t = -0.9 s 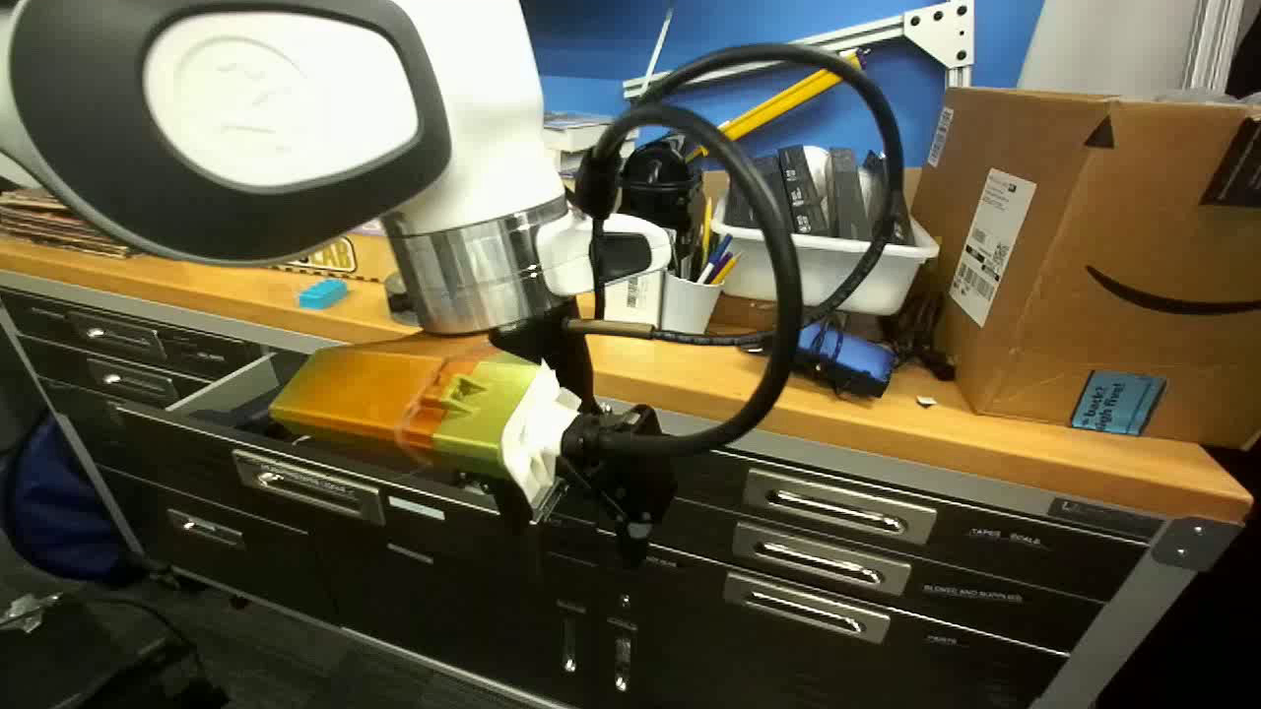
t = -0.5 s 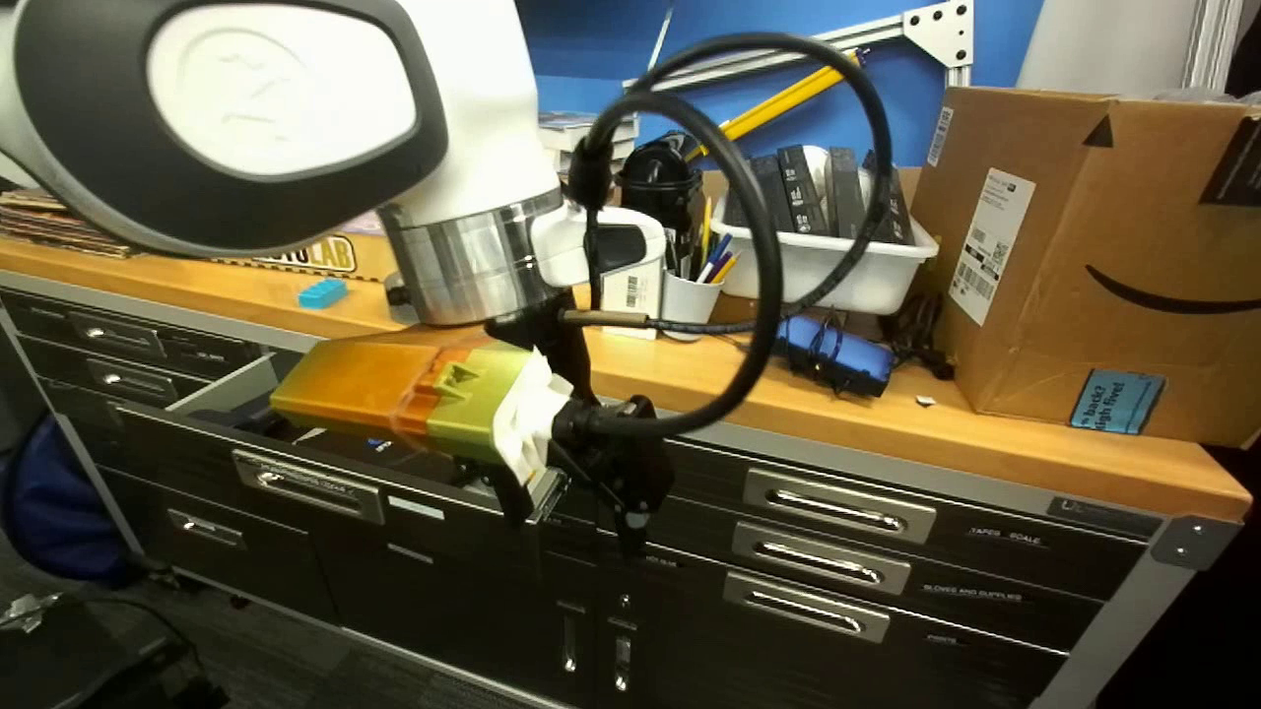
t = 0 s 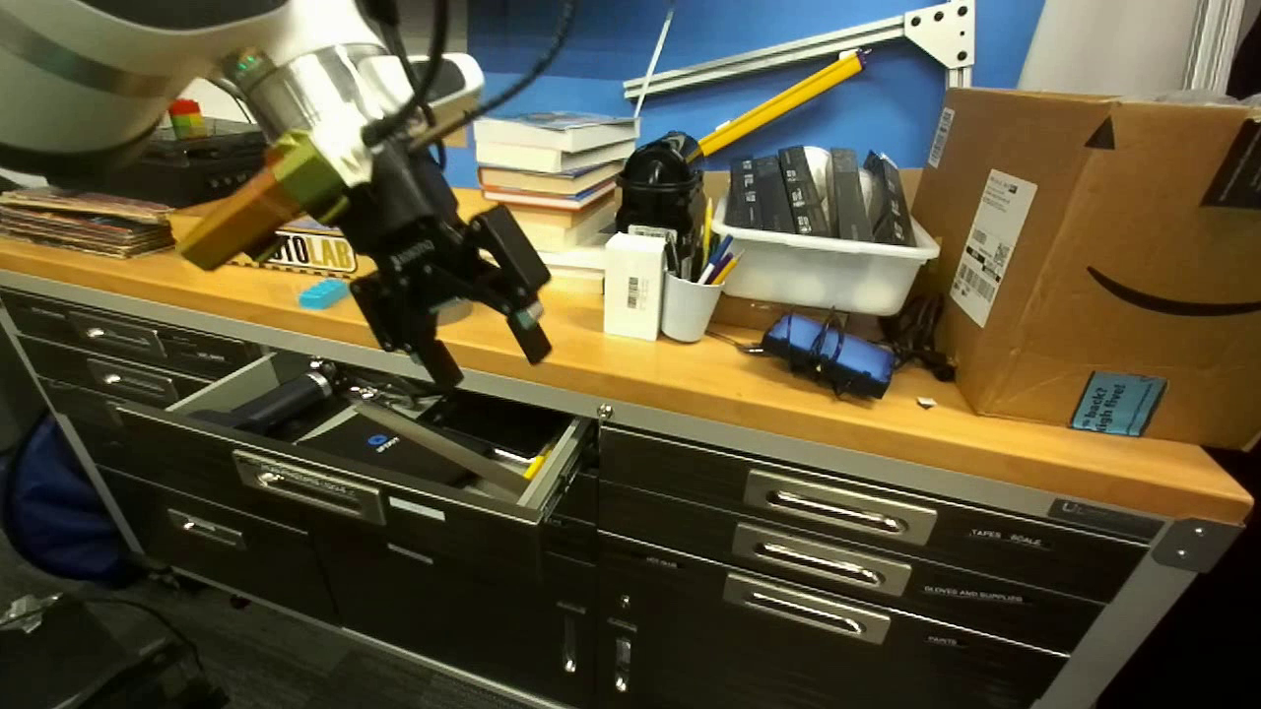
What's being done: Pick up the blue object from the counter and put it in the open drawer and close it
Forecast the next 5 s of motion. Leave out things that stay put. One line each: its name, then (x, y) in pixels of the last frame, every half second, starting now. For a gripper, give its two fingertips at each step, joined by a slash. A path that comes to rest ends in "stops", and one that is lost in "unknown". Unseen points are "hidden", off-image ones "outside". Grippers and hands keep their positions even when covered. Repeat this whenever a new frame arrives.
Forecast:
small blue block: (321, 293) (321, 293) (321, 293) (321, 293) (321, 293) (323, 294) (325, 295) (341, 315) (389, 385) (474, 474) hidden
gripper: (542, 358)/(460, 386) (405, 274)/(335, 306) (379, 269)/(312, 286) (341, 276)/(276, 290) (331, 279)/(271, 293) (353, 284)/(311, 295) (343, 294)/(319, 299) (360, 296)/(333, 302) (416, 380)/(386, 386) (467, 422)/(407, 436) (490, 474)/(405, 486)

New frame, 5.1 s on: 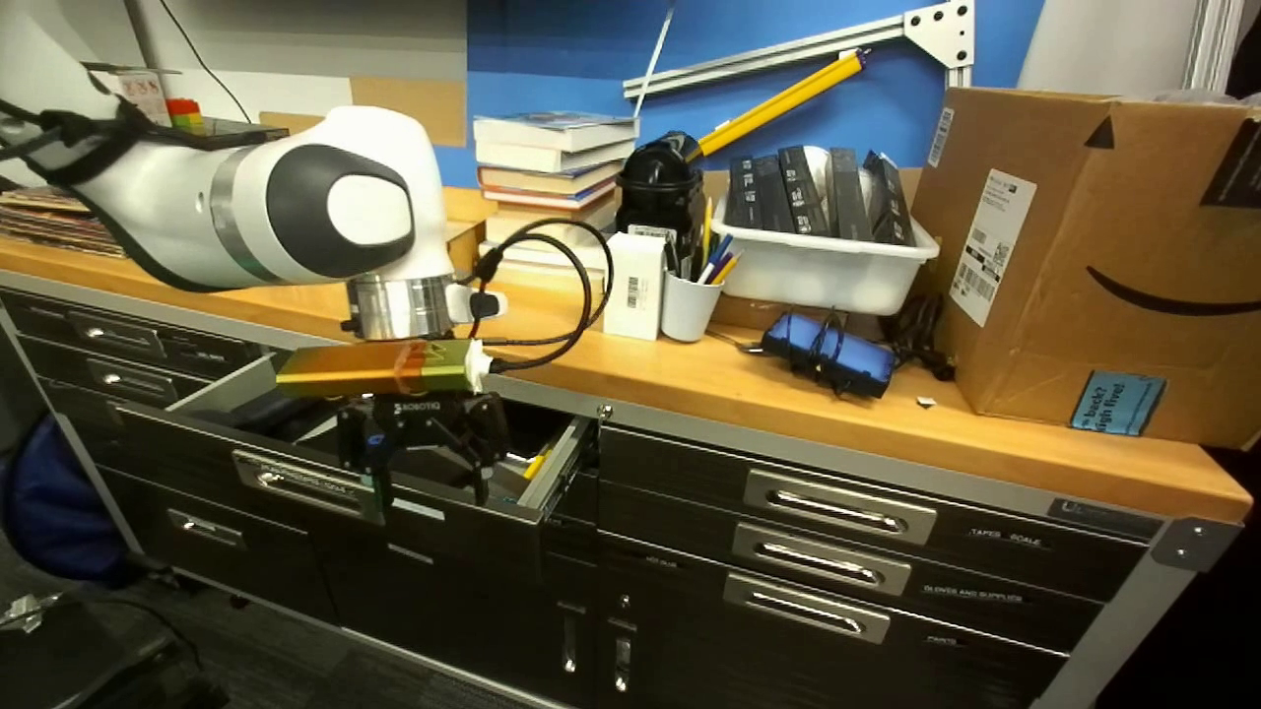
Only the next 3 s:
black drawer with metal handle: (374, 455) (374, 455) (382, 446) (391, 437) (400, 428) (416, 421) (416, 421)
gripper: (481, 499)/(392, 506) (442, 544)/(349, 538) (465, 517)/(383, 512) (497, 484)/(430, 489) (515, 451)/(465, 455) (532, 418)/(494, 425) (525, 375)/(487, 374)

